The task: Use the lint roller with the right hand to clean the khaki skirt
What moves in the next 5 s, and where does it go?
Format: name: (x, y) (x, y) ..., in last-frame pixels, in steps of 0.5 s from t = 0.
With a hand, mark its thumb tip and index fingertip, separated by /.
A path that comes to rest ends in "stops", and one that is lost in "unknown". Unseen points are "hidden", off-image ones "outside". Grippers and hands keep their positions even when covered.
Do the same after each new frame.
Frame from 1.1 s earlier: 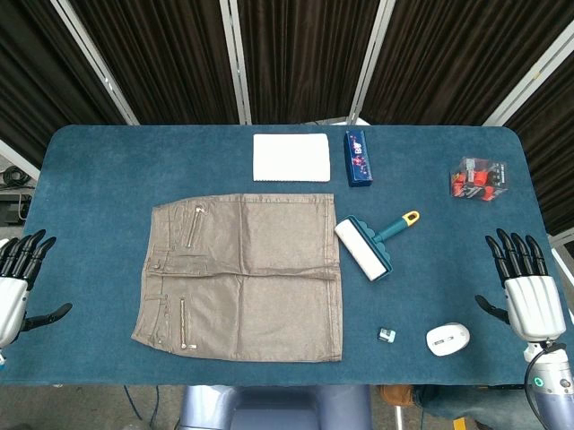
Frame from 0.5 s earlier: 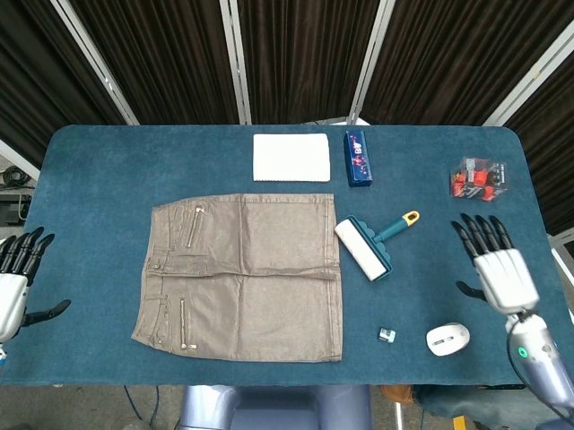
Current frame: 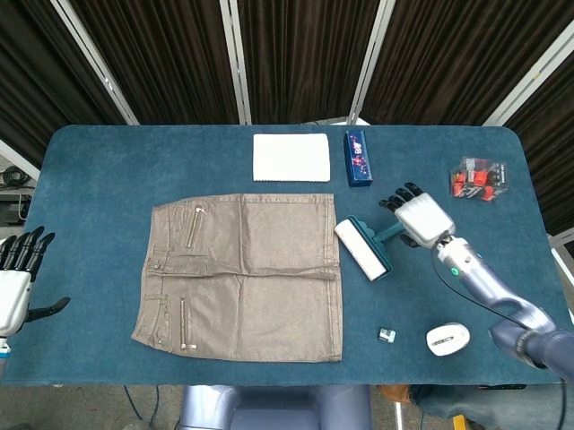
teal lint roller: (372, 245) (372, 245) (373, 244) (376, 240) (369, 236) (340, 241) (306, 263) (293, 278) (307, 258) (320, 242) (302, 278)
left robot hand: (69, 298)/(55, 234) (65, 298)/(49, 233) (65, 298)/(49, 233) (67, 299)/(51, 234) (70, 301)/(57, 236) (73, 304)/(61, 238) stops
right robot hand: (401, 236)/(379, 202) (386, 240)/(367, 215) (384, 242)/(366, 219) (390, 237)/(374, 216) (385, 234)/(367, 214) (358, 227)/(344, 211) (323, 237)/(316, 225) (309, 254)/(301, 242) (325, 234)/(317, 223) (340, 219)/(332, 206) (319, 254)/(310, 242)

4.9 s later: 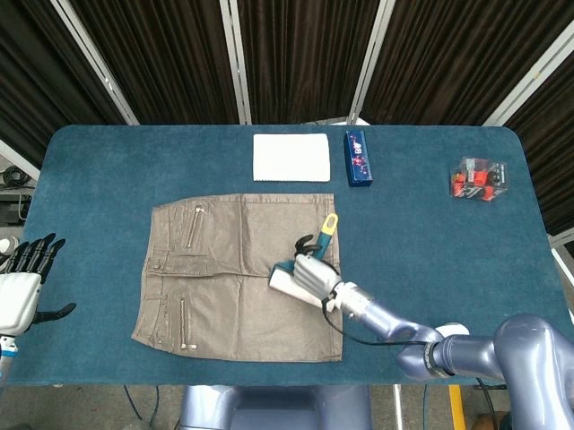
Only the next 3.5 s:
teal lint roller: (304, 272) (297, 294) (301, 291) (323, 236) (358, 211) (388, 212) (396, 215) (395, 219)
right robot hand: (321, 248)/(313, 236) (313, 271)/(303, 259) (317, 270)/(305, 257) (344, 217)/(335, 204) (382, 192)/(378, 179) (411, 191)/(412, 179) (415, 204)/(413, 182) (413, 224)/(404, 186)

